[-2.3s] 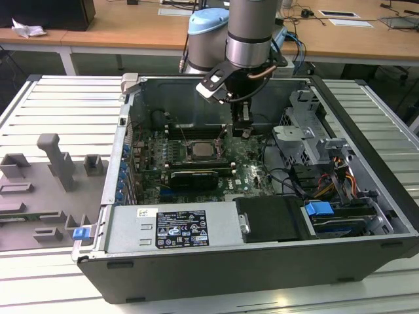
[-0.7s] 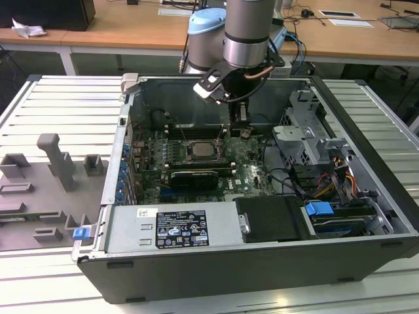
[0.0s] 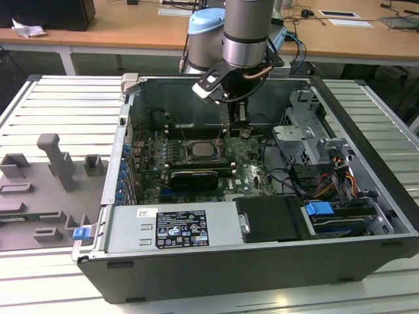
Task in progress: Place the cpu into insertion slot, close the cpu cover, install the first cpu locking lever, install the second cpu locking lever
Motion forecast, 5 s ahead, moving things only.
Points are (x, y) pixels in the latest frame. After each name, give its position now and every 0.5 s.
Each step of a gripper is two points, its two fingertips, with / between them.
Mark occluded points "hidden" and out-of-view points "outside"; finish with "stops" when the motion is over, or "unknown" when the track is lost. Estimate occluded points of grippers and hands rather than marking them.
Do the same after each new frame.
metal cpu locking lever: (221, 133) (221, 133) (218, 134) (214, 134) (213, 135) (212, 135) (211, 136) (209, 137) (208, 137) stops
gripper: (234, 138)/(234, 138) (233, 138)/(233, 138) (230, 138)/(230, 138) (226, 139)/(226, 138) (223, 140)/(223, 140) (222, 141)/(222, 141) (221, 142)/(221, 141) (221, 143)/(221, 142) (219, 145)/(219, 145) (215, 147)/(215, 147) (207, 148)/(207, 148)

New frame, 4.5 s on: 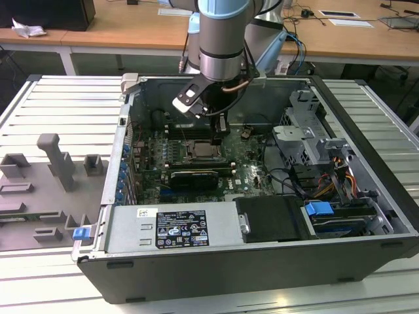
gripper: (215, 147)/(215, 147) (207, 148)/(207, 148) (200, 149)/(200, 149) (198, 150)/(198, 150) (197, 152)/(197, 152) (198, 150)/(198, 150) (201, 150)/(201, 150) stops

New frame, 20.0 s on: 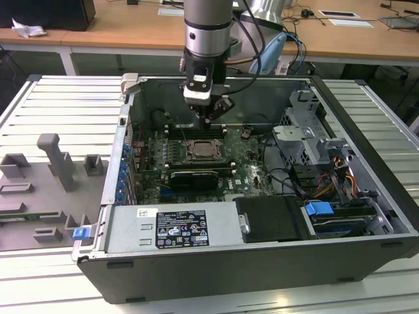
gripper: (205, 132)/(204, 132) (205, 132)/(204, 132) (204, 132)/(204, 132) (204, 132)/(204, 132) (204, 132)/(204, 132) (204, 132)/(204, 132) (204, 132)/(203, 132) (202, 133)/(202, 133) (194, 133)/(193, 133) (184, 133)/(184, 133) (175, 132)/(174, 132)

